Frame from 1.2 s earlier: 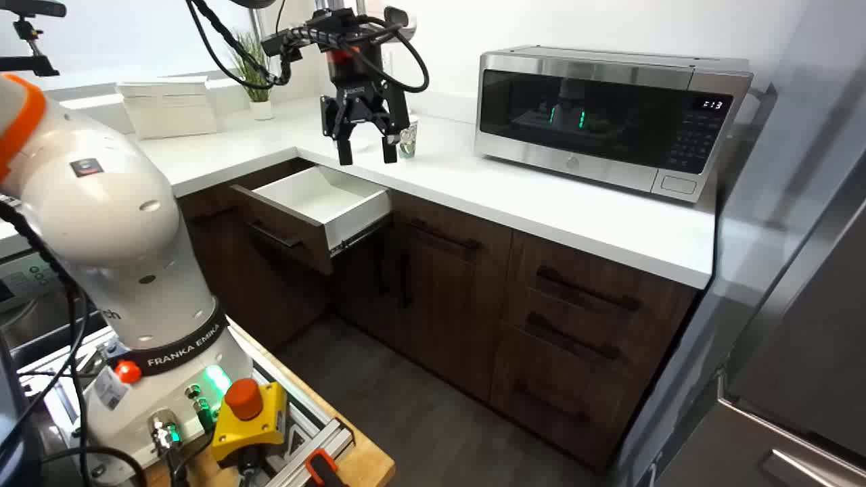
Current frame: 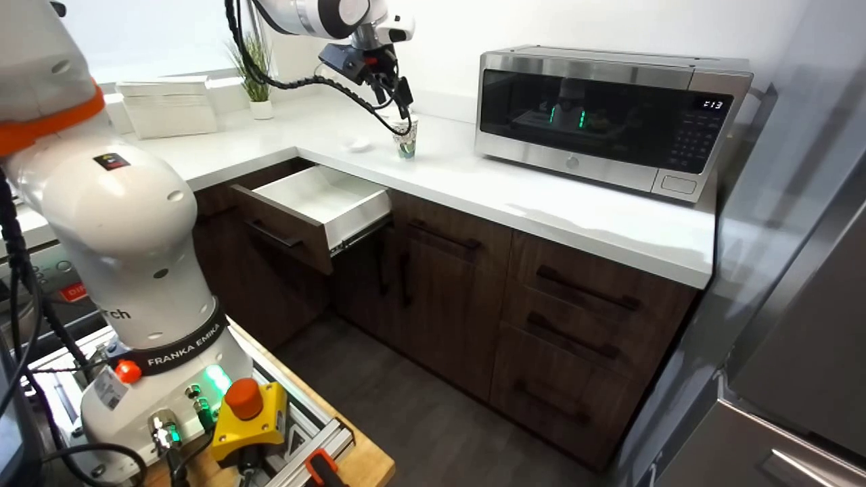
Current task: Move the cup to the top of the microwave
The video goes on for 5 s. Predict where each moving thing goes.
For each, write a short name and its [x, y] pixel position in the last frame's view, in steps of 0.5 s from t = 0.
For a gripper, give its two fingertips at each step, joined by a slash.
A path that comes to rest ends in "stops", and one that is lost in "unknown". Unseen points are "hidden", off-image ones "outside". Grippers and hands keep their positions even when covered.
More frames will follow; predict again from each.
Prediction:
patterned paper cup: [405, 138] [405, 138] [405, 138] [405, 138] [405, 138] [406, 121] [409, 69] [413, 17] hidden hidden hidden
gripper: [405, 117]/[383, 104] [410, 119]/[389, 105] [424, 117]/[405, 103] [420, 131]/[405, 117] [419, 135]/[404, 122] [416, 131]/[410, 127] [403, 115]/[403, 114] [405, 12]/[404, 11] outside outside outside

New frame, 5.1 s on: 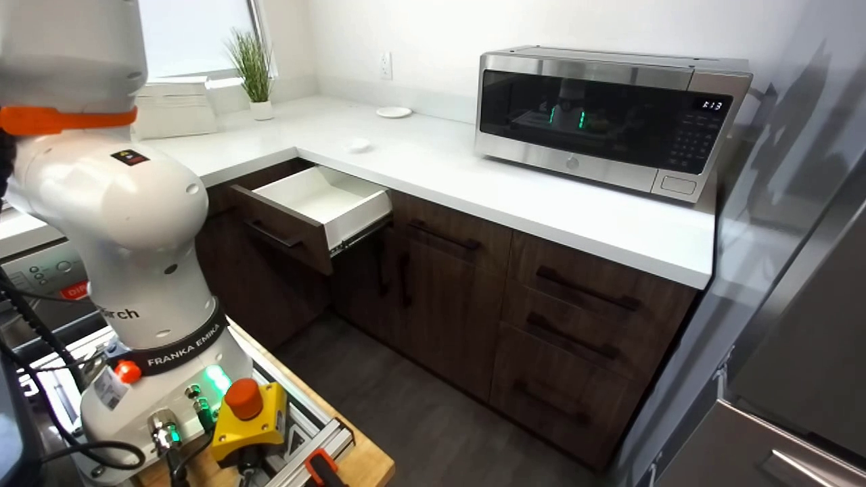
patterned paper cup: hidden hidden [524, 0] [524, 3] [521, 19] [515, 18] [514, 17] [512, 19] [512, 25] stops
gripper: outside outside outside outside [525, 3]/[525, 2] [520, 2]/[520, 1] outside [518, 7]/[517, 6] [517, 13]/[516, 13] [515, 19]/[512, 9] [511, 4]/outside

